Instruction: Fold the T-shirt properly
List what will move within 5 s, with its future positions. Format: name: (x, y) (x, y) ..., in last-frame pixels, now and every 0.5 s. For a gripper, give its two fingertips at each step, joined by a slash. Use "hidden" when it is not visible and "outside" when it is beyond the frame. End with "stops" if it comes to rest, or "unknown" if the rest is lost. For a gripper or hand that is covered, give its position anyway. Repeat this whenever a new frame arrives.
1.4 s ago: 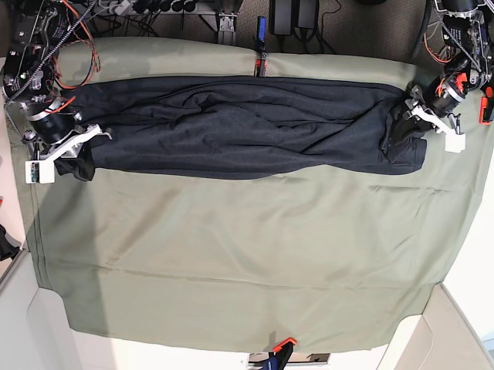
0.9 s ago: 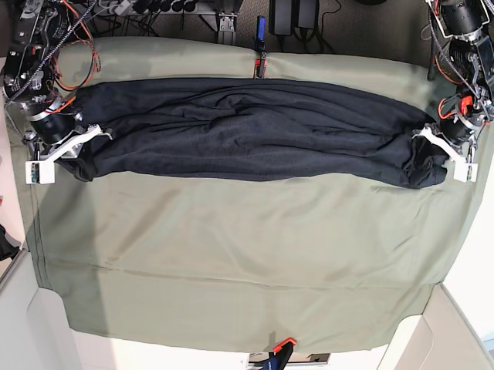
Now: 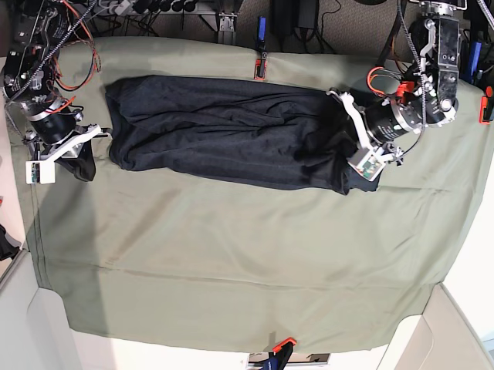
dark navy T-shirt: (242, 133) (245, 132) (249, 132) (243, 138) (238, 144) (230, 148) (232, 147) (249, 146) stops
robot's left gripper: (325, 153)/(322, 151) (297, 157)/(275, 133) (276, 162)/(254, 138) (277, 158)/(255, 133) (326, 185)/(301, 166) (366, 186)/(341, 172) (367, 185)/(342, 170) (366, 185)/(341, 170) (361, 184)/(338, 168) (256, 95)/(253, 91) (256, 78)/(256, 77)
robot's right gripper: (84, 181)/(84, 181) (89, 178)/(61, 174) (119, 144)/(91, 144) (152, 132)/(125, 134) (146, 143)/(144, 143) (69, 203)/(67, 203) (205, 200)/(203, 200) (318, 150)/(305, 160) (365, 101)/(347, 128) (226, 237)/(225, 237) (191, 232)/(191, 232)

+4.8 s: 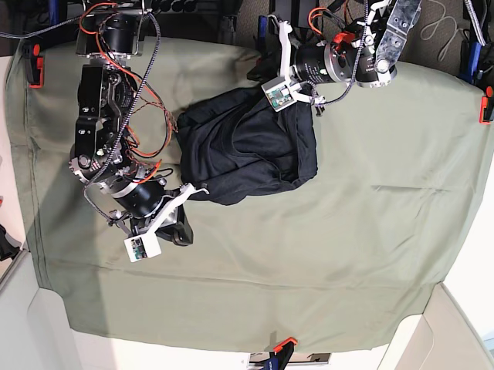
dark navy T-shirt: (249, 146) (249, 146) (247, 153) (259, 166) (272, 175) (286, 166) (306, 154) (306, 152) (303, 156) stops
robot's left gripper: (249, 74)/(249, 73) (275, 80)/(275, 79) (288, 108)/(288, 107) (319, 175)/(319, 175) (312, 196)/(311, 196) (340, 143)/(339, 143) (384, 144)/(383, 144) (364, 166)/(364, 165) (342, 139)/(342, 139) (367, 154)/(367, 153) (398, 114)/(397, 114)
robot's right gripper: (186, 245)/(186, 245) (198, 213)/(198, 213) (199, 234)/(199, 234) (199, 230)/(199, 230) (200, 217)/(199, 217) (233, 166)/(232, 166) (272, 133)/(271, 133) (302, 194)/(302, 195) (294, 191)/(294, 191) (295, 202)/(295, 202) (219, 183)/(219, 183)

